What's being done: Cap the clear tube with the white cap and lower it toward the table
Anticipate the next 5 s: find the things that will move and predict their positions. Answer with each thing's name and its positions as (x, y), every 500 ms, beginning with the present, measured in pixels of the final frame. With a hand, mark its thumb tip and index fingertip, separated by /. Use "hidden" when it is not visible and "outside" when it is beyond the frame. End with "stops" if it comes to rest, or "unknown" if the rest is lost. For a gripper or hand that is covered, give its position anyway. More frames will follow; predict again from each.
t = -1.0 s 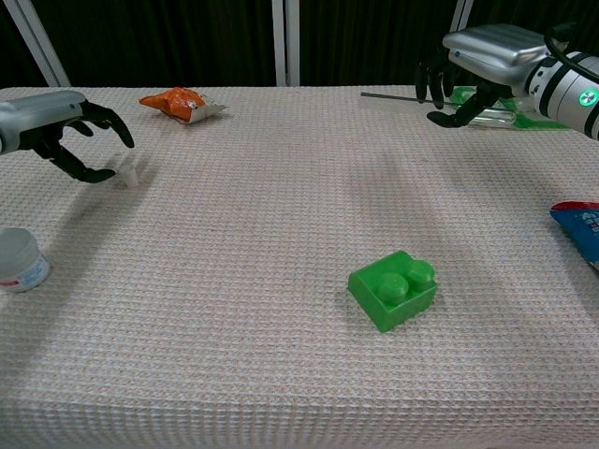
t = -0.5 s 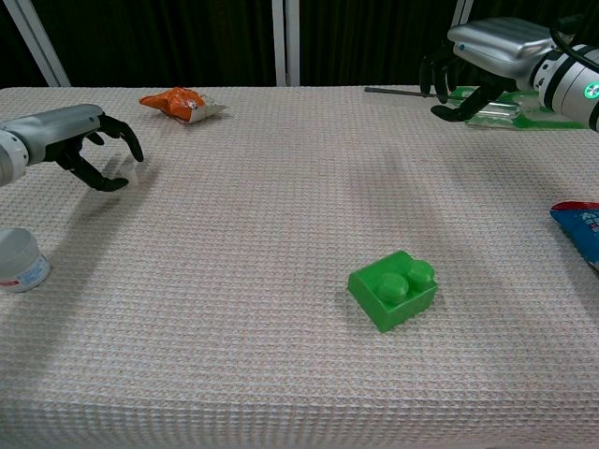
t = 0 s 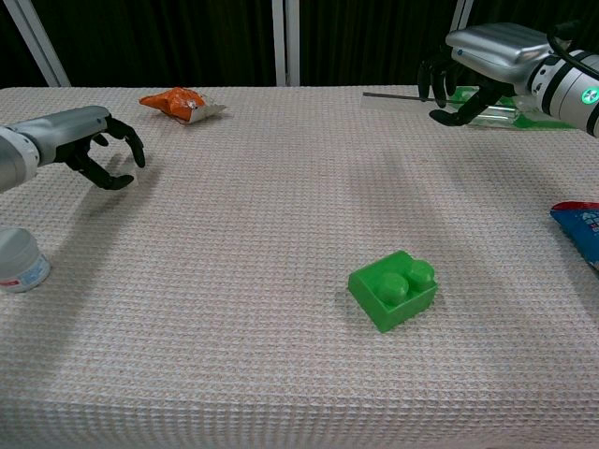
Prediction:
white cap: (128, 175) (128, 175) (126, 146) (106, 40) (156, 29) (181, 16) (195, 9) (201, 7) (199, 11) (196, 16) (197, 26)
clear tube: (441, 108) (441, 109) (427, 119) (363, 109) (319, 93) (299, 79) (292, 68) (287, 62) (282, 62) stops
left robot hand: (132, 179)/(142, 166) (126, 177)/(135, 167) (123, 147)/(132, 137) (94, 38)/(111, 26) (143, 27)/(164, 18) (169, 13)/(185, 3) (181, 7)/(196, 0) (187, 5)/(203, 0) (187, 8)/(204, 0) (190, 14)/(207, 4) (183, 15)/(200, 5)
right robot hand: (431, 114)/(423, 100) (430, 116)/(422, 102) (418, 124)/(412, 110) (360, 116)/(355, 100) (320, 103)/(315, 85) (300, 89)/(294, 71) (293, 78)/(287, 60) (287, 73)/(282, 55) (281, 71)/(276, 54) stops

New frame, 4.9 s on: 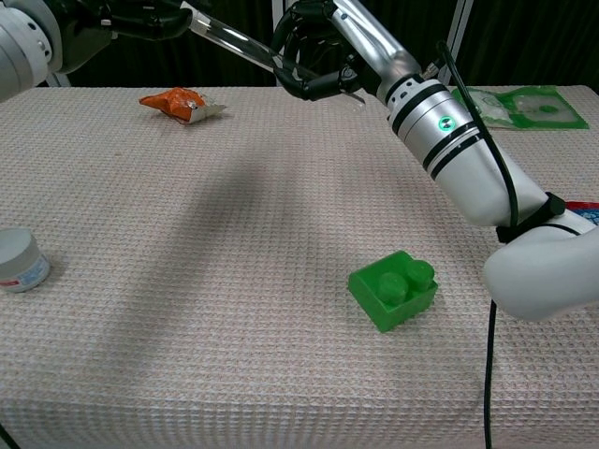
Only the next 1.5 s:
white cap: (195, 19) (209, 57) (233, 128) (242, 173)
clear tube: (279, 62) (292, 75) (308, 127) (309, 160)
left robot hand: (190, 16)/(208, 7) (156, 12)/(170, 1) (89, 25)/(107, 7) (69, 29)/(88, 14)
right robot hand: (275, 71)/(271, 54) (289, 84)/(285, 67) (303, 135)/(300, 120) (305, 166)/(298, 152)

